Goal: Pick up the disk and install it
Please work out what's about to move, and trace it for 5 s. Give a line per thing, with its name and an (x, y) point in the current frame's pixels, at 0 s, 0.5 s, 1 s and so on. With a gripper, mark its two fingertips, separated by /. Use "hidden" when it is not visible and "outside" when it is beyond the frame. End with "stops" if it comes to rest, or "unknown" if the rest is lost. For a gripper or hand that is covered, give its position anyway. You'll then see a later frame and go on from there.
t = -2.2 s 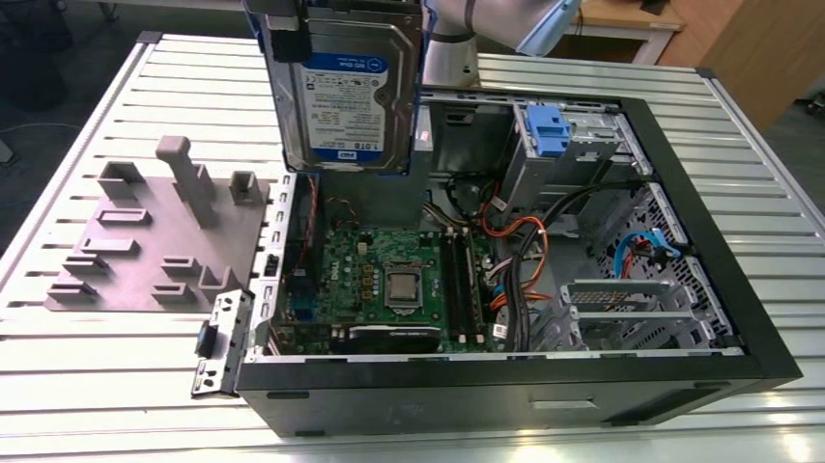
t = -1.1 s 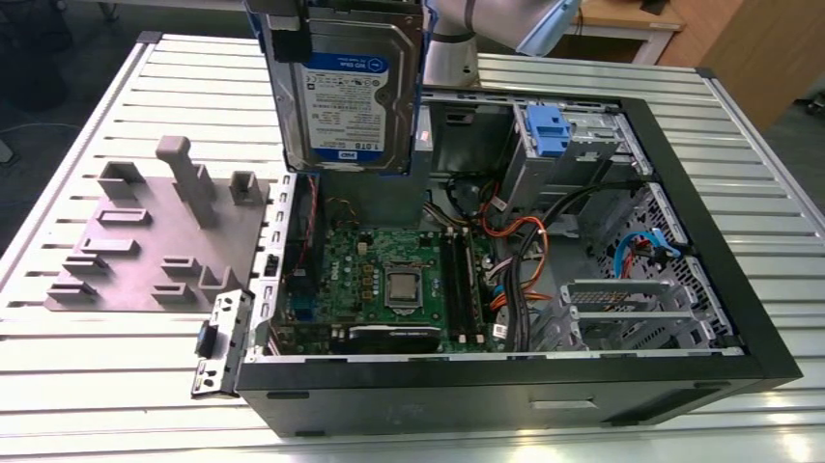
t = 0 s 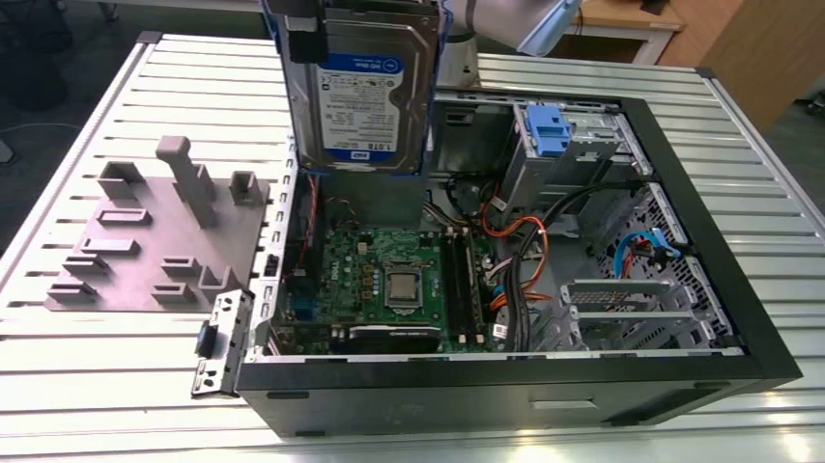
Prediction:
hard disk in blue caddy: (358, 85) (362, 85) (365, 85) (369, 86) (372, 86) (374, 86) (379, 86) (387, 86) (393, 86) stops
gripper: (320, 41)/(315, 62) (325, 41)/(321, 62) (329, 41)/(325, 63) (331, 41)/(327, 63) (332, 41)/(328, 63) (332, 41)/(328, 63) (338, 42)/(335, 63) (348, 42)/(345, 63) (354, 42)/(351, 64) (358, 43)/(356, 64) (361, 43)/(359, 64)

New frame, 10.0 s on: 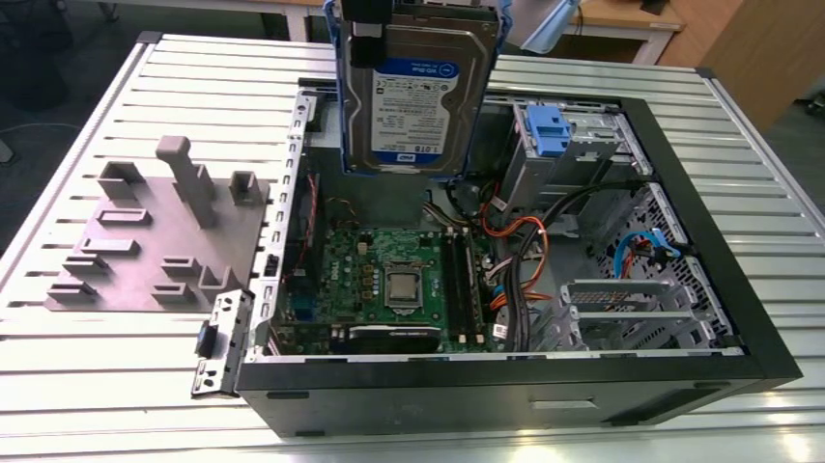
hard disk in blue caddy: (412, 90) (414, 90) (415, 90) (416, 91) (420, 95) (425, 95) (431, 95) stops
gripper: (372, 44)/(371, 66) (375, 44)/(373, 66) (375, 44)/(374, 66) (375, 47)/(374, 69) (378, 49)/(377, 71) (387, 49)/(386, 72) (391, 50)/(391, 72) stops

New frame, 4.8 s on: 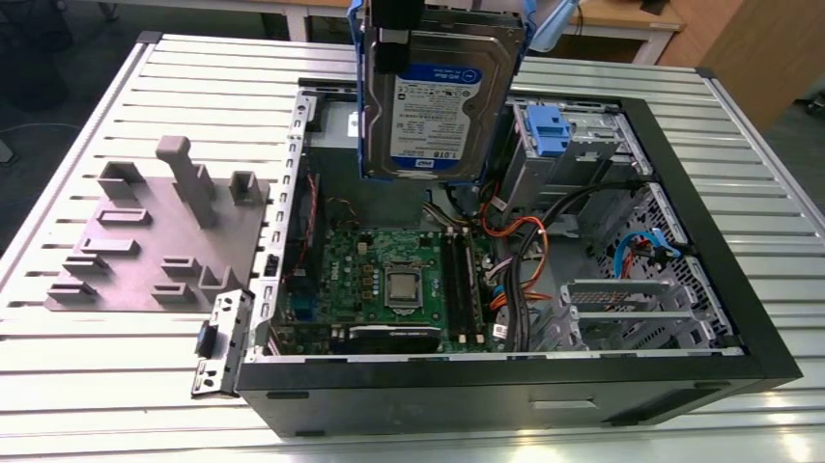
hard disk in blue caddy: (434, 95) (434, 95) (435, 97) (436, 99) (436, 99) (436, 99) (443, 100) (450, 101) (455, 104) (458, 114) (466, 123)
gripper: (394, 50)/(393, 72) (394, 50)/(394, 72) (395, 50)/(394, 72) (394, 53)/(394, 75) (395, 53)/(394, 75) (395, 53)/(394, 75) (397, 53)/(397, 76) (414, 55)/(415, 77) (416, 59)/(417, 81) (417, 71)/(418, 95) (422, 78)/(423, 103)

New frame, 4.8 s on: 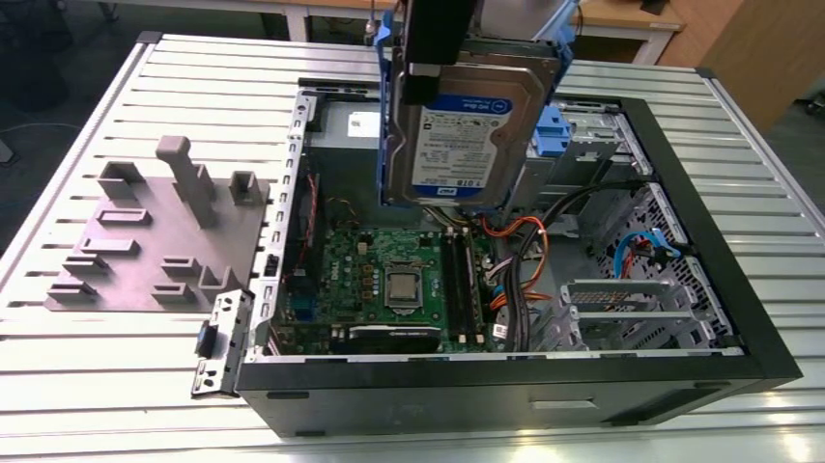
hard disk in blue caddy: (460, 122) (475, 125) (485, 126) (487, 127) (487, 127) (487, 127) (487, 127) (489, 132) (492, 140) (498, 149) (519, 153)
gripper: (420, 77)/(421, 102) (433, 79)/(435, 104) (444, 81)/(446, 105) (445, 81)/(448, 106) (445, 81)/(448, 106) (445, 81)/(448, 106) (446, 81)/(448, 106) (447, 86)/(449, 111) (448, 98)/(451, 124) (457, 103)/(461, 130) (481, 106)/(486, 133)

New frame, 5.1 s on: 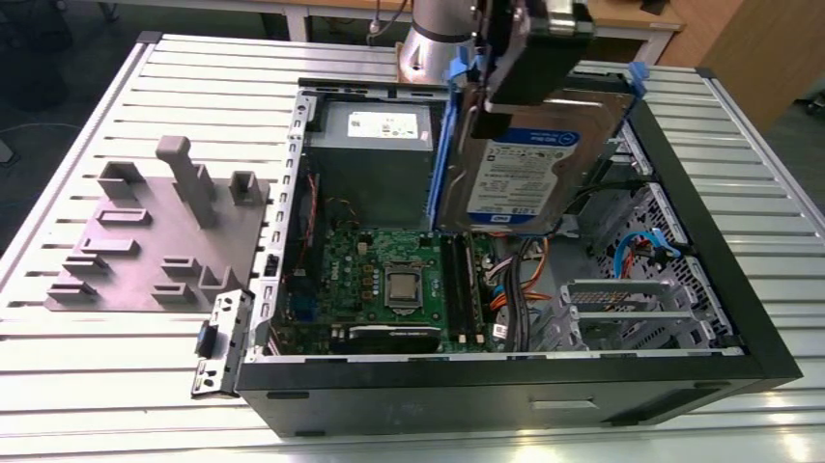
hard disk in blue caddy: (523, 153) (535, 160) (546, 171) (554, 188) (580, 191) (599, 195) (607, 206) (612, 212) (619, 214) stops
gripper: (486, 107)/(491, 134) (500, 111)/(506, 138) (503, 129)/(509, 158) (514, 141)/(521, 171) (545, 144)/(554, 174) (562, 149)/(573, 179) (567, 161)/(577, 192) (577, 167)/(588, 199) stops

